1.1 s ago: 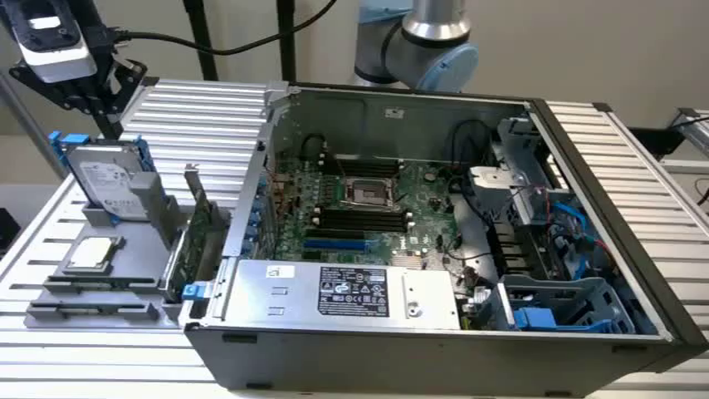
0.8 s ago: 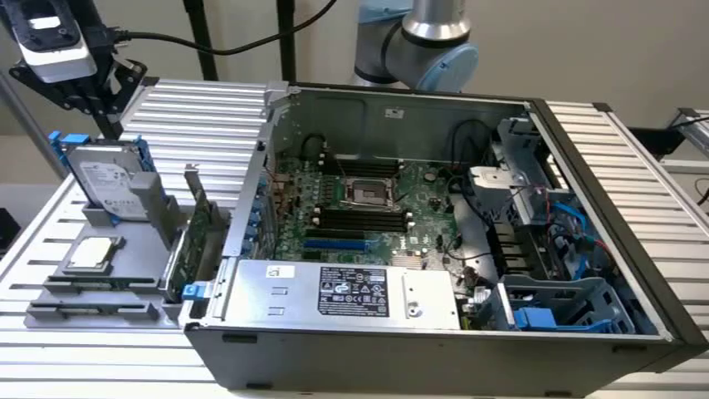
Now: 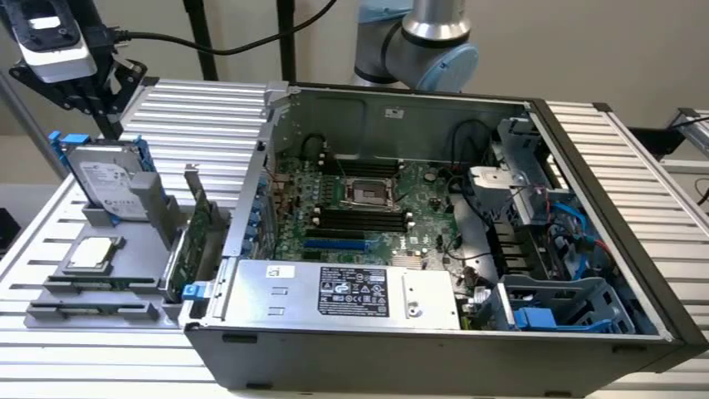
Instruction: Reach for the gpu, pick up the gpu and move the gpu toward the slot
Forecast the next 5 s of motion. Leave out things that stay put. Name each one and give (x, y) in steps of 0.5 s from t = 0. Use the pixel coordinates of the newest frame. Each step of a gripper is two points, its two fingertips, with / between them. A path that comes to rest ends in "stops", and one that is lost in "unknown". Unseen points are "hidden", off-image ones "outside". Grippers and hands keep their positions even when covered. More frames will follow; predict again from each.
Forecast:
black two-finger gripper: (110, 139)/(116, 139) (114, 145)/(121, 145) (118, 152)/(126, 152) (123, 159)/(130, 159) (128, 166)/(135, 166) (134, 177)/(142, 177) (140, 187)/(147, 187) (145, 195)/(152, 195) stops

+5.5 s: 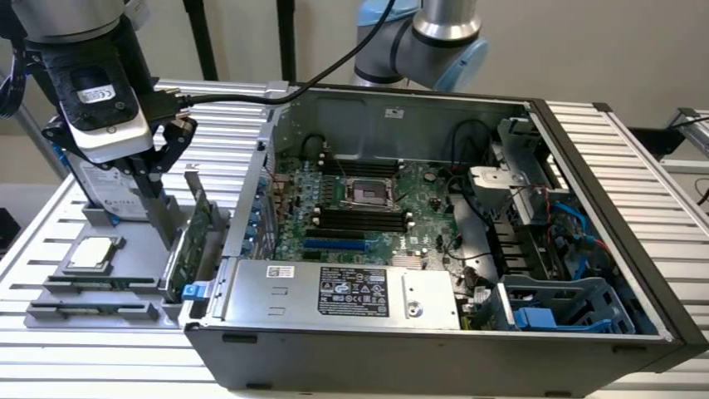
black two-finger gripper: (147, 197)/(155, 197) (146, 197)/(157, 197) (141, 196)/(162, 197) (135, 197)/(170, 198) (136, 201)/(174, 202) (138, 203)/(176, 205) (141, 207)/(178, 208) (143, 212)/(180, 213) (145, 217)/(181, 217) (148, 222)/(183, 222) (150, 227)/(185, 227)

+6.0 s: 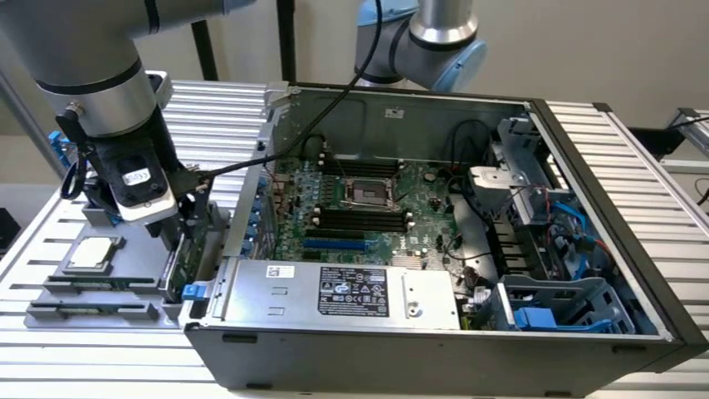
black two-finger gripper: (156, 236)/(189, 236) (158, 238)/(191, 238) (159, 240)/(192, 240) (161, 243)/(193, 242) (162, 244)/(194, 243) (163, 245)/(195, 244) (166, 246)/(192, 245) (169, 246)/(190, 245) stops

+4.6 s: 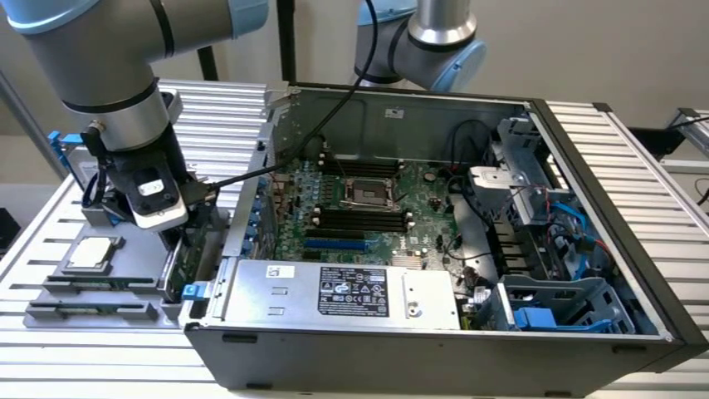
green graphics card: (186, 246) (186, 246) (185, 246) (184, 246) (182, 245) (180, 244) (176, 240) (172, 231) (169, 223) (169, 214) (173, 202)
black two-finger gripper: (172, 248)/(187, 247) (172, 248)/(187, 247) (171, 248)/(186, 247) (170, 248)/(185, 247) (168, 245)/(184, 244) (166, 241)/(182, 240) (163, 235)/(180, 234) (156, 225)/(175, 224) (156, 212)/(175, 211) (158, 198)/(177, 197) (163, 182)/(182, 181)

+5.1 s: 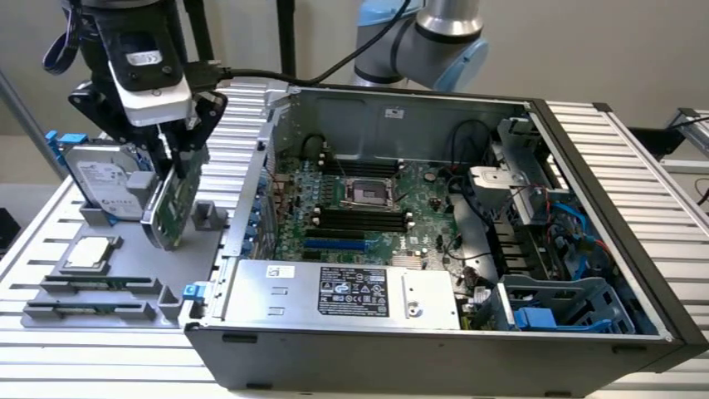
green graphics card: (174, 199) (188, 184) (202, 170) (215, 158) (230, 149) (255, 145) (285, 145) (308, 146) (333, 149) (361, 154) (368, 157)
black two-finger gripper: (164, 178)/(183, 177) (177, 162)/(197, 161) (192, 145)/(212, 145) (206, 131)/(227, 132) (223, 122)/(244, 124) (250, 120)/(271, 122) (282, 121)/(302, 123) (304, 122)/(323, 125) (328, 126)/(347, 129) (354, 132)/(373, 134) (362, 134)/(381, 136)

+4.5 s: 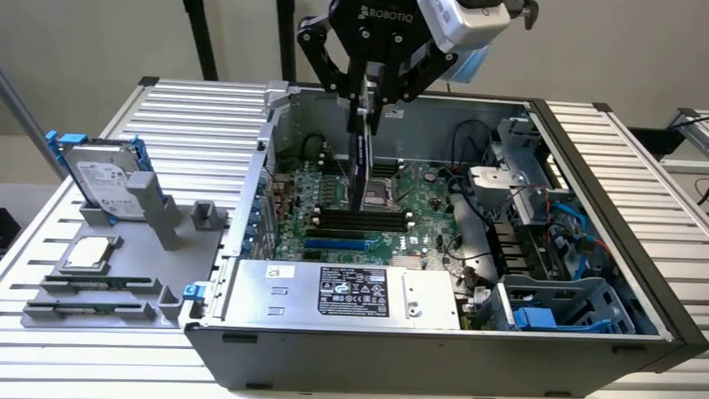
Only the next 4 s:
green graphics card: (361, 154) (368, 157) (371, 158) (371, 158) (371, 158) (373, 159) (376, 160) stops
black two-finger gripper: (354, 132)/(373, 134) (362, 134)/(381, 136) (364, 135)/(384, 137) (364, 135)/(384, 137) (364, 135)/(384, 137) (366, 135)/(386, 138) (368, 136)/(389, 138) stops

